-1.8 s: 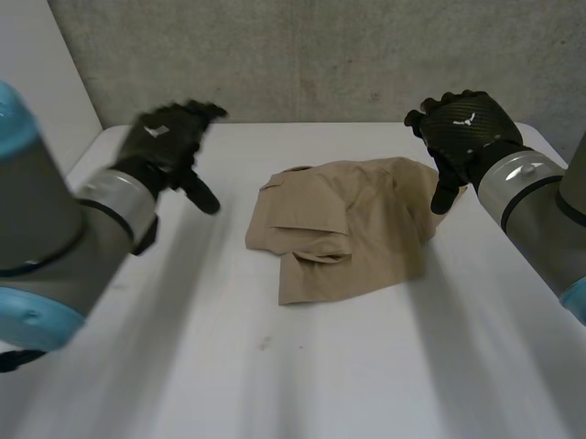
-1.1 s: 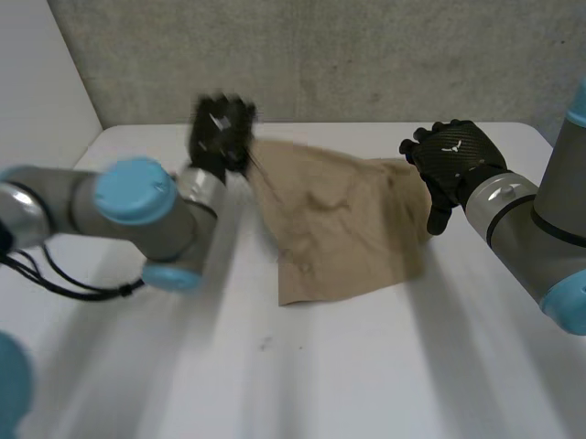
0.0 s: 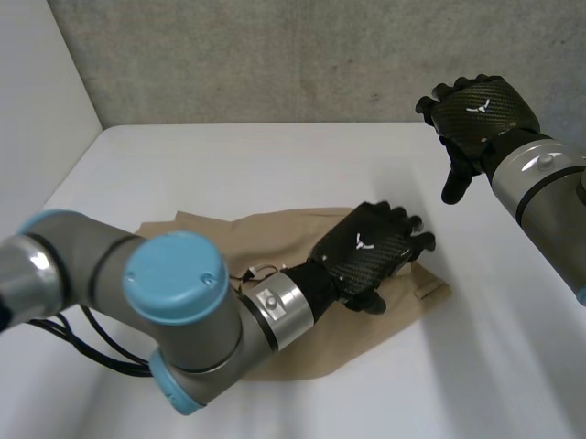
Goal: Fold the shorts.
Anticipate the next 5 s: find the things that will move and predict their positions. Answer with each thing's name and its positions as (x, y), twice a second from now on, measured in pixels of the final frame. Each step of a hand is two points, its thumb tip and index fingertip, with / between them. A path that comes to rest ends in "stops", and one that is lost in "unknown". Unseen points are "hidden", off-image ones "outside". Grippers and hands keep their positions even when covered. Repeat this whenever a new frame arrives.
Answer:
khaki shorts: (286, 288) (286, 288) (286, 288) (286, 287) (281, 227) (297, 241) (308, 248) (307, 210) (307, 210) (307, 210) (310, 214)
left robot hand: (380, 308)/(431, 245) (255, 248)/(283, 165) (184, 393)/(210, 324) (188, 375)/(206, 338) (112, 166)/(119, 145) (130, 115)/(134, 100) (180, 161)/(186, 117) (188, 163)/(196, 80) (196, 231)/(208, 171) (205, 298)/(221, 262) (210, 264)/(223, 217)
right robot hand: (449, 199)/(420, 110) (445, 272)/(392, 192) (435, 325)/(400, 273) (434, 307)/(406, 274) (479, 166)/(466, 139) (467, 136)/(461, 115) (432, 186)/(419, 145) (422, 205)/(400, 137) (415, 228)/(396, 181) (408, 252)/(392, 226) (421, 253)/(405, 229)

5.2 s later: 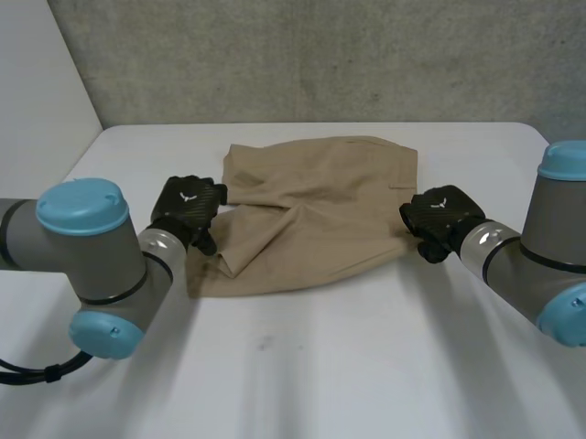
left robot hand: (211, 251)/(224, 199) (216, 267)/(233, 225) (210, 238)/(220, 203) (196, 226)/(202, 188) (202, 234)/(212, 193) (192, 205)/(194, 171) (191, 232)/(199, 193) (207, 301)/(224, 256) (218, 308)/(239, 266) (229, 317)/(246, 276) (232, 308)/(243, 275)
right robot hand: (426, 253)/(410, 230) (445, 252)/(431, 230) (447, 254)/(434, 232) (448, 255)/(435, 235) (448, 257)/(436, 237) (446, 259)/(436, 241) (447, 264)/(435, 245) (446, 271)/(434, 250) (445, 275)/(433, 254) stops

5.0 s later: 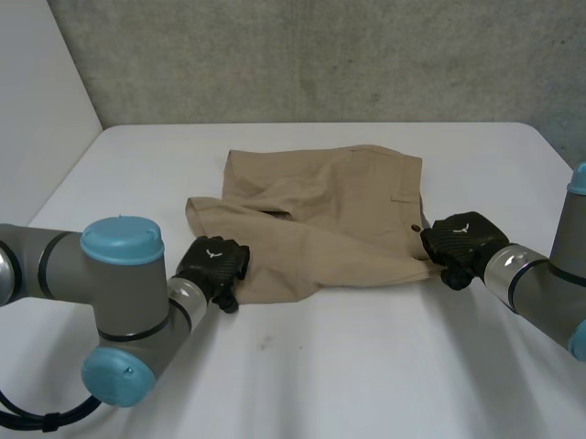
khaki shorts: (313, 224) (315, 219) (330, 259) (310, 129) (293, 74) (282, 135) (270, 195) (268, 232) (285, 255) (321, 282) (326, 286)
left robot hand: (232, 308)/(243, 275) (213, 278)/(223, 256) (158, 298)/(168, 280) outside outside outside (162, 151)/(165, 134) (151, 208)/(155, 188) (140, 268)/(148, 247) (138, 275)/(153, 256) (161, 277)/(175, 257)
right robot hand: (445, 277)/(432, 256) (444, 274)/(433, 255) (489, 304)/(472, 285) outside outside outside (357, 311)/(338, 267) (383, 300)/(365, 265) (427, 291)/(405, 265) (471, 298)/(439, 270) (470, 294)/(436, 263)

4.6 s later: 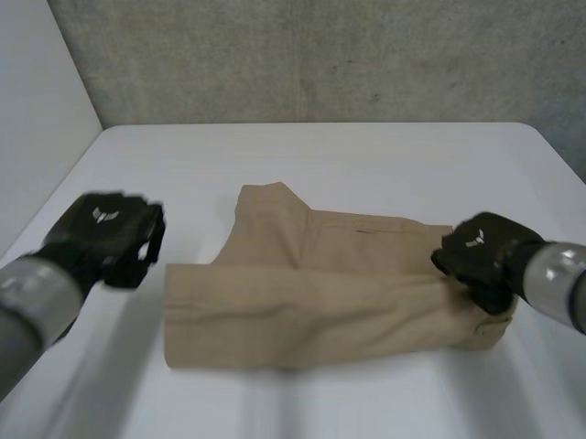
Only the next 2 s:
khaki shorts: (328, 287) (325, 285) (323, 284) (320, 282) (319, 270)
left robot hand: (138, 277)/(154, 258) (167, 276)/(181, 256) (196, 276)/(208, 255) (225, 275)/(234, 253) (211, 211)/(218, 195)
right robot hand: (480, 300)/(446, 271) (467, 292)/(434, 261) (454, 285)/(421, 252) (441, 277)/(409, 242) (439, 265)/(409, 232)

